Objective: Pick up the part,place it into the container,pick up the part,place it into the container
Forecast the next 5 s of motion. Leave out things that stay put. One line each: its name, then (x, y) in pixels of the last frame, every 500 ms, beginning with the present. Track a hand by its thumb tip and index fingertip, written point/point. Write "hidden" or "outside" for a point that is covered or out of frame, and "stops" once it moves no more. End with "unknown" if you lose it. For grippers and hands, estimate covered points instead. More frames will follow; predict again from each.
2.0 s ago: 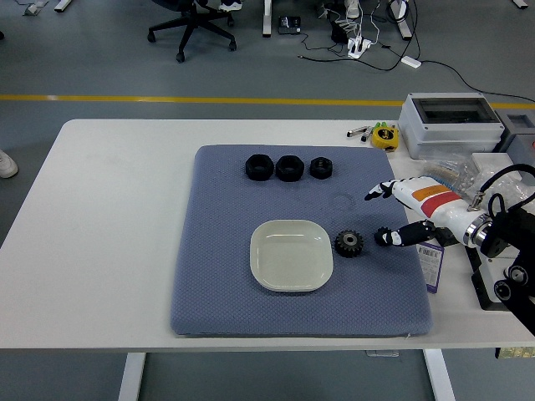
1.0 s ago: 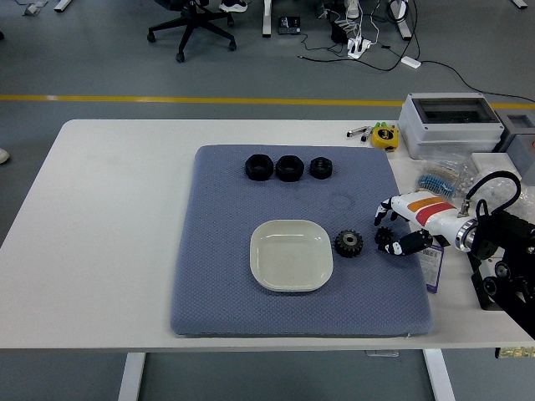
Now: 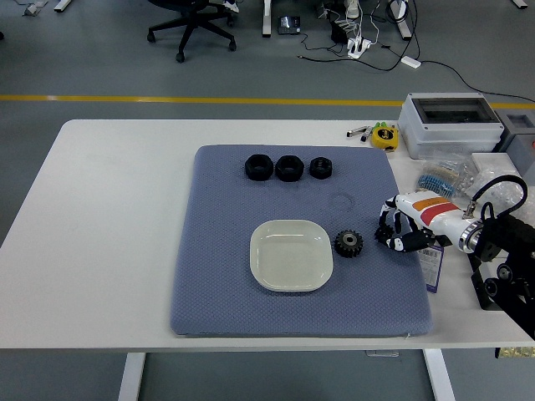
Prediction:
small black gear: (384, 234) (381, 236) (382, 236) (382, 236) (382, 236) (381, 236) (380, 235) (379, 235) (383, 231) (379, 230) (368, 238)
five-fingered robot hand: (380, 241)/(381, 226) (379, 238)/(379, 218) (377, 238)/(375, 213) (377, 251)/(374, 205) (380, 249)/(384, 220) (380, 246)/(386, 229) (378, 243)/(385, 229) (374, 241)/(385, 230) (373, 236)/(391, 226) (367, 225)/(386, 217) (359, 213)/(374, 206)

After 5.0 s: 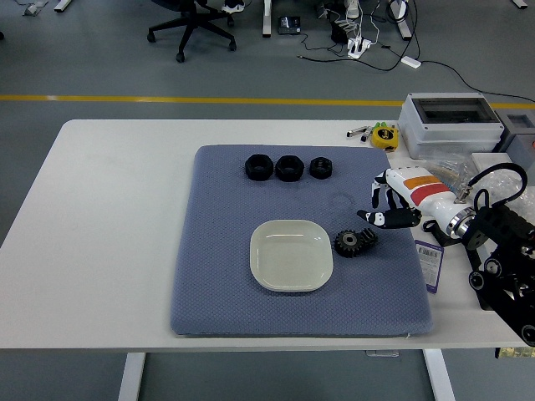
five-fingered robot hand: (359, 213)/(374, 206) (370, 237)/(369, 190) (361, 246)/(360, 210) (368, 241)/(375, 222) (371, 242)/(374, 224) (368, 243)/(369, 229) (369, 245)/(369, 230) (373, 242)/(368, 221) (374, 248)/(367, 224) (376, 256)/(366, 228) (371, 253)/(364, 230)

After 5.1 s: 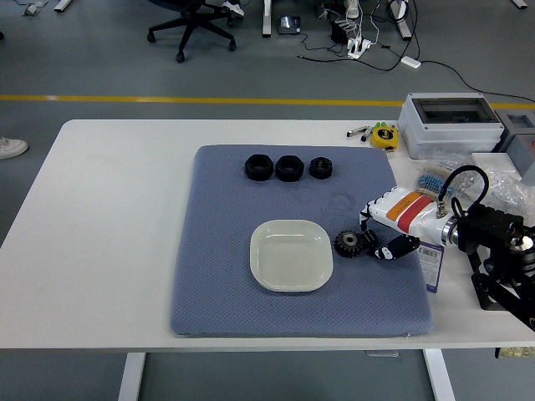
small black gear: (369, 240) (370, 241) (370, 238) (367, 233) (346, 228) (321, 247) stops
five-fingered robot hand: (369, 251)/(364, 230) (368, 248)/(369, 233) (366, 246)/(369, 230) (363, 241)/(365, 224) (344, 238)/(346, 220) (318, 258)/(315, 230) (330, 257)/(312, 207) (352, 257)/(338, 212) (356, 261)/(349, 226) (350, 258)/(349, 230) (350, 253)/(349, 226)

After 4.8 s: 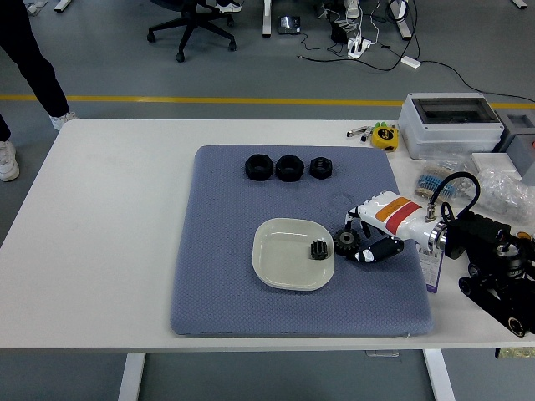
large black gear: (346, 242) (350, 235) (354, 228) (342, 212) (298, 237) (291, 251) stops
five-fingered robot hand: (349, 256)/(348, 229) (351, 248)/(351, 222) (355, 241)/(357, 215) (343, 226)/(344, 198) (302, 252)/(298, 222) (286, 266)/(272, 211) (299, 233)/(297, 172) (352, 193)/(359, 169) (415, 207)/(393, 186) (441, 177)/(405, 182) (439, 184)/(406, 189)

